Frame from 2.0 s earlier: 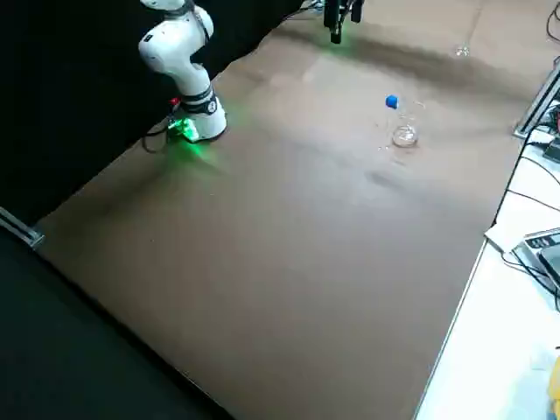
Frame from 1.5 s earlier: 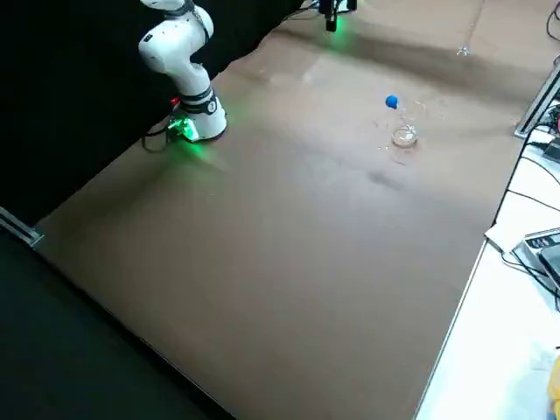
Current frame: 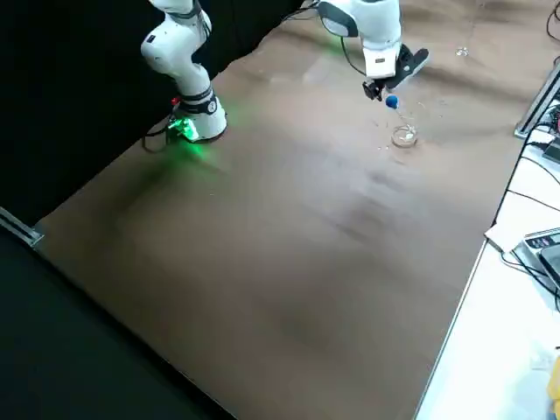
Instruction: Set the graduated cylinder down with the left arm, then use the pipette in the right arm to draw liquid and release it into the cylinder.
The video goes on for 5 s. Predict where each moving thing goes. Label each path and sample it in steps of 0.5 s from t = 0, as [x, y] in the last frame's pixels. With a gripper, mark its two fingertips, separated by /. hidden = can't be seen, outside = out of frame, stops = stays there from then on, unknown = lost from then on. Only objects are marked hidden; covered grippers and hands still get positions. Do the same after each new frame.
left gripper: [377, 99]/[397, 81] [378, 108]/[397, 90] [381, 109]/[396, 94] [385, 107]/[394, 97] [387, 105]/[393, 99] [389, 104]/[392, 101] [389, 104]/[392, 100] [389, 103]/[393, 100] [391, 99]/[395, 96] [394, 95]/[398, 91] [395, 92]/[399, 88]
right gripper: outside outside outside [447, 12]/[467, 18] [451, 12]/[472, 18] [457, 14]/[477, 19] [459, 20]/[477, 24] [461, 25]/[476, 29] [463, 27]/[476, 30] [465, 30]/[475, 32] [459, 34]/[468, 36]

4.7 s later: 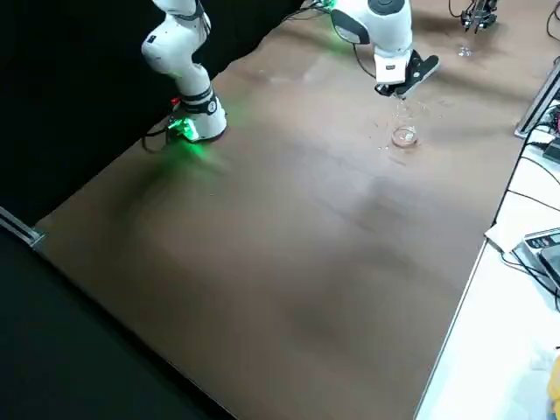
clear pipette with blue bulb: [404, 108] [405, 104] [405, 101] [405, 94] [406, 86] [407, 79] [409, 73] [412, 68] [414, 62] [416, 52] [417, 40]
glass graduated cylinder: [473, 26] [459, 35] [445, 43] [436, 51] [431, 58] stops
left gripper: [395, 94]/[399, 89] [395, 91]/[400, 86] [395, 89]/[400, 83] [396, 82]/[401, 77] [396, 73]/[402, 68] [398, 67]/[404, 62] [400, 62]/[405, 57] [401, 57]/[407, 52] [403, 52]/[408, 47] [404, 43]/[410, 37] [406, 32]/[411, 27]
right gripper: [466, 31]/[475, 32] [453, 38]/[462, 40] [440, 44]/[449, 47] [432, 52]/[441, 55] [427, 61]/[435, 65] [420, 62]/[438, 70] [429, 52]/[451, 62] [446, 36]/[466, 46] [463, 20]/[482, 31] outside outside

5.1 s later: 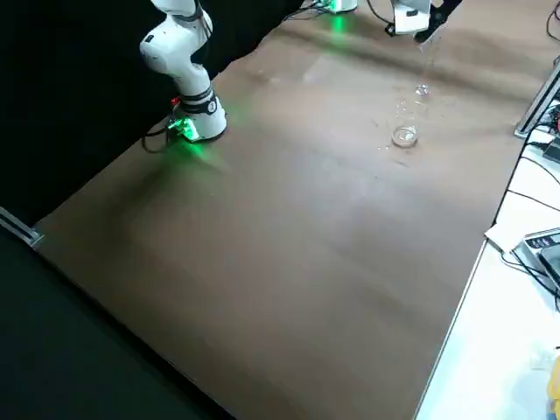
clear pipette with blue bulb: [417, 37] [417, 25] [423, 17] [429, 9] [431, 6] [432, 3] [432, 8] [432, 13] stops
left gripper: [406, 29]/[411, 24] [406, 17]/[411, 12] [412, 8]/[417, 5] [420, 1]/[425, 0] outside outside outside [423, 2]/[429, 0] stops

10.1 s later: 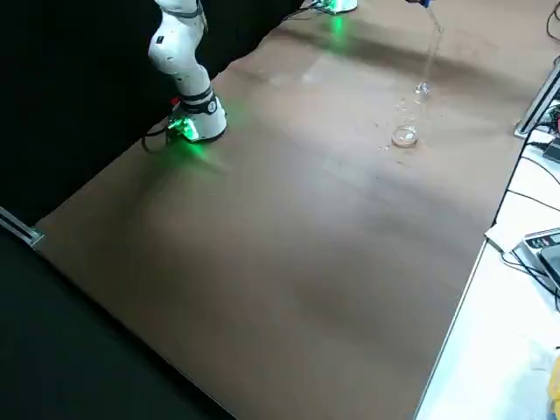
clear pipette with blue bulb: [431, 16] [431, 16] [431, 16] [431, 16] [431, 17] [432, 17] [432, 12] [433, 8] [438, 9] [434, 43] [426, 62]
left gripper: [421, 2]/[425, 0] [421, 2]/[425, 0] [421, 2]/[424, 0] [420, 2]/[424, 0] [420, 3]/[424, 0] [421, 3]/[424, 1] outside outside outside [423, 31]/[427, 27] [416, 43]/[421, 39]

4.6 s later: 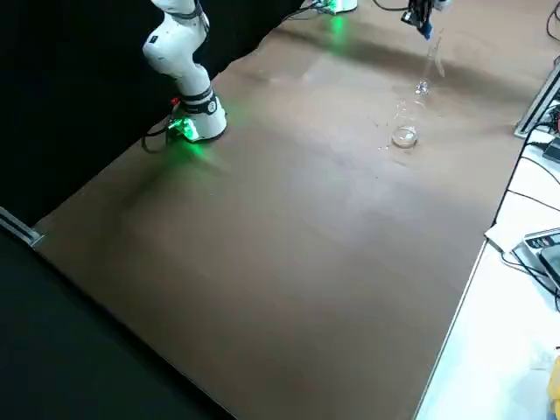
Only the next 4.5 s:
clear pipette with blue bulb: [433, 50] [424, 64] [416, 79] [413, 90] [413, 99] [411, 104] [409, 110] [406, 113] [403, 114] [400, 115]
left gripper: [423, 31]/[427, 27] [415, 46]/[419, 42] [407, 61]/[411, 58] [405, 73]/[409, 69] [406, 81]/[411, 78] [405, 88]/[409, 84] [403, 94]/[408, 90] [400, 92]/[407, 84] [395, 84]/[406, 68] [391, 78]/[406, 56]

